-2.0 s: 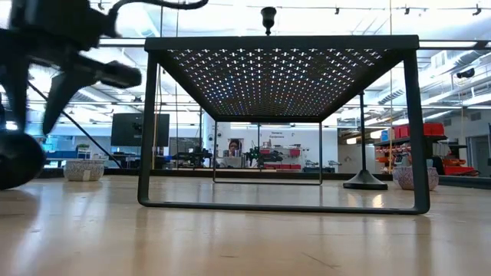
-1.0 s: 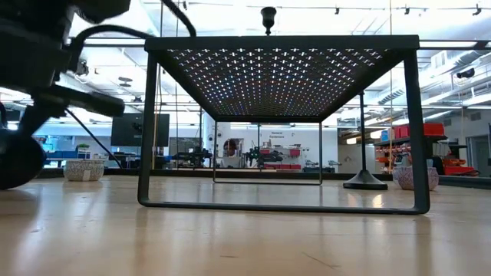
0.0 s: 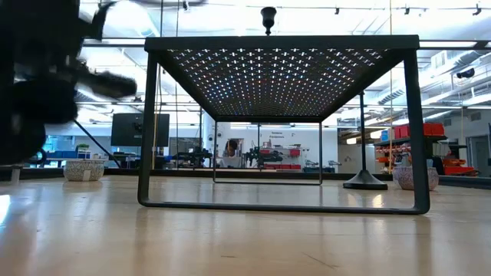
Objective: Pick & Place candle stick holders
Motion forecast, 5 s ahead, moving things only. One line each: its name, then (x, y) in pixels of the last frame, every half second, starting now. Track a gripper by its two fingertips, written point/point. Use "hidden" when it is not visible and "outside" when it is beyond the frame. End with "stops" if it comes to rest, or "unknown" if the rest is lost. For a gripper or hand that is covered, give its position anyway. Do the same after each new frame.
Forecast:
black candlestick holder: (27, 123) (52, 44) (144, 10) (196, 32) (211, 31) (227, 41) (230, 43) (233, 45) stops
robot's left gripper: (5, 152)/(1, 151) (88, 25)/(86, 25) outside (213, 7)/(213, 7) (225, 34)/(225, 34) (241, 60)/(241, 60) (245, 72)/(245, 72) (245, 71)/(245, 70) (245, 72)/(245, 66) (239, 69)/(239, 62) (227, 78)/(224, 68)
robot's right gripper: outside outside outside outside (347, 1)/(347, 1) (351, 21)/(351, 21) (352, 23)/(352, 23) (352, 24)/(352, 24) (361, 29)/(364, 29) (379, 69)/(390, 66) (390, 89)/(402, 87)

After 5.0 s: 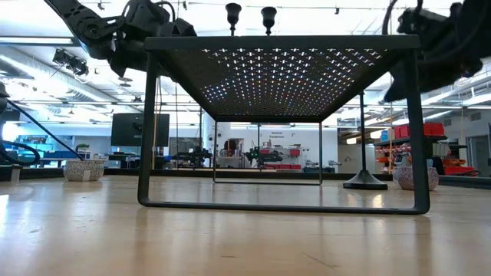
robot's left gripper: (227, 78)/(224, 68) (214, 69)/(207, 57) stops
robot's right gripper: (390, 89)/(402, 87) (379, 99)/(392, 98) (371, 95)/(384, 96) (370, 107)/(382, 109) (364, 108)/(377, 111) (368, 105)/(377, 107) (371, 97)/(380, 101) (359, 98)/(367, 101) (374, 111)/(382, 113) (357, 99)/(365, 101) (359, 103)/(360, 104)

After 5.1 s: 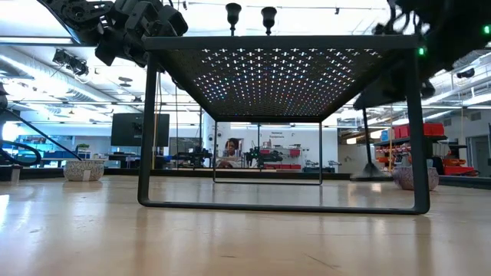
black candlestick holder: (366, 123) (357, 41) (322, 31) (305, 42) stops
robot's right gripper: (358, 97)/(358, 97) (351, 14)/(351, 14) (316, 7)/(316, 7) (297, 29)/(297, 29) (295, 37)/(296, 38) (294, 37)/(297, 40) (292, 36)/(299, 44) (313, 37)/(317, 46) (375, 68)/(376, 75) (415, 92)/(420, 94) (438, 144)/(446, 144)

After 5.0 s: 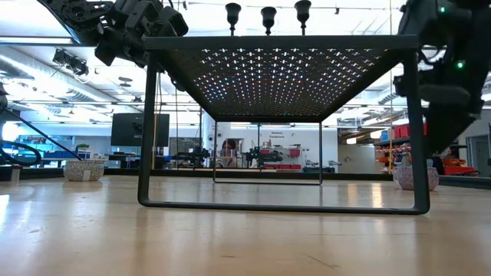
pink patterned bowl: (416, 179) (416, 179) (416, 179) (416, 179) (416, 179) (416, 179) (419, 179) (421, 177) (414, 157) (400, 125) (390, 160)
robot's right gripper: (438, 144)/(446, 144) (425, 148)/(431, 148) (421, 149)/(427, 148) (419, 150)/(424, 150) (423, 158)/(428, 157) (431, 162)/(435, 161) (431, 162)/(433, 161) (434, 162)/(434, 162) (425, 147)/(425, 147) (406, 98)/(406, 98) (407, 70)/(407, 70)

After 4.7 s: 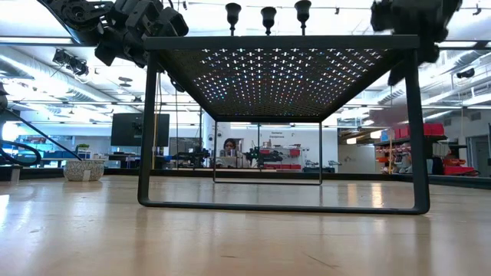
pink patterned bowl: (394, 112) (388, 177) (390, 179) (390, 179) (392, 179) (398, 178) (405, 170) (400, 135) (385, 64) (369, 20) (359, 22)
robot's right gripper: (397, 74)/(397, 74) (418, 79)/(418, 79) (426, 131)/(428, 131) (407, 156)/(412, 157) (407, 161)/(410, 162) (411, 162)/(412, 163) (416, 164)/(416, 164) (409, 132)/(409, 132) (385, 47)/(385, 47) (357, 7)/(357, 7) (344, 13)/(344, 13)

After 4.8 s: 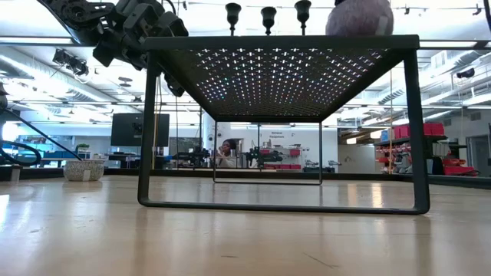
robot's left gripper: (209, 76)/(202, 62) (209, 76)/(201, 62) (209, 76)/(201, 62) (208, 76)/(202, 62) (201, 94)/(198, 81) (140, 127)/(143, 122) (99, 141)/(106, 138) (83, 147)/(93, 145) (85, 158)/(92, 160) (87, 161)/(92, 163) (88, 162)/(91, 163)
robot's right gripper: (355, 20)/(355, 20) (347, 23)/(347, 23) (349, 27)/(347, 30) (343, 9)/(339, 18) outside/(350, 5) (366, 7)/(364, 11) (381, 42)/(379, 43) (377, 49)/(376, 50) stops

